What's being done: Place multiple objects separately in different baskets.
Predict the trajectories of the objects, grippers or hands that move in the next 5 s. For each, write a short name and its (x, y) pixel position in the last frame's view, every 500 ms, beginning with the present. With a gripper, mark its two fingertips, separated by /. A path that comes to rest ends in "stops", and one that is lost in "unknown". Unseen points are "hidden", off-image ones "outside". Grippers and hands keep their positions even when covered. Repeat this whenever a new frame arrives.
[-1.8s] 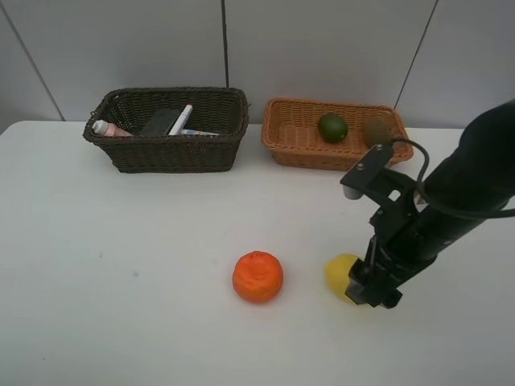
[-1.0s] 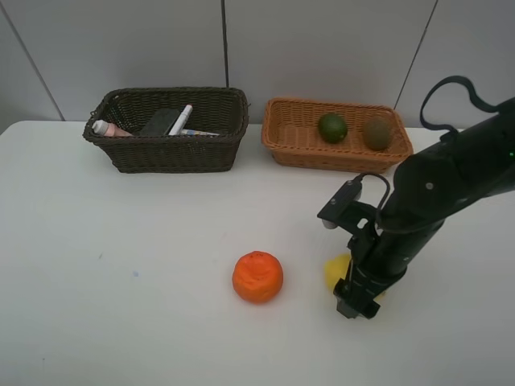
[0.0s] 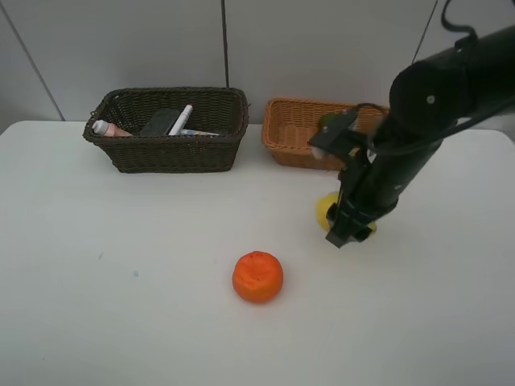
yellow lemon: (344, 215) (365, 120) (344, 138) hidden hidden hidden hidden (346, 138) hidden hidden (346, 138)
orange tangerine: (257, 277) (257, 277) (257, 277) (257, 277) (257, 277) (257, 276) (256, 275) (260, 276) (274, 278) (273, 267) (272, 239)
dark green lime: (332, 128) (332, 128) (318, 124) (318, 124) (318, 124) hidden hidden hidden hidden hidden hidden
black robot gripper: (334, 244)/(354, 206) (349, 127)/(379, 113) (343, 117)/(384, 108) (308, 169)/(360, 165) (274, 220)/(337, 222) (252, 247)/(318, 252) (240, 258)/(303, 264) (234, 269)/(296, 275) (239, 278)/(301, 282) (241, 271)/(298, 273) (243, 247)/(299, 243)

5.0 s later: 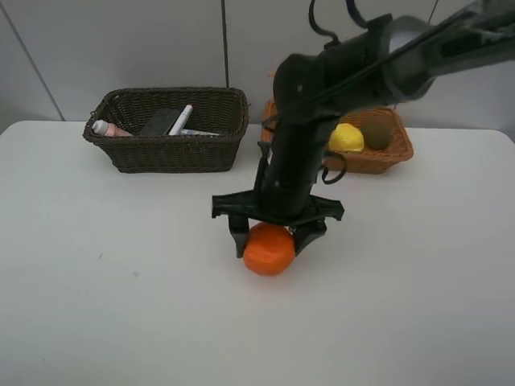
orange tangerine: (269, 249) (309, 123) (302, 123) (294, 131) stops
black robot gripper: (240, 257)/(295, 254) (285, 128)/(334, 125) (298, 121)/(343, 117) (342, 119)/(391, 116) (442, 125)/(484, 125) (506, 149)/(513, 150) outside outside outside outside outside

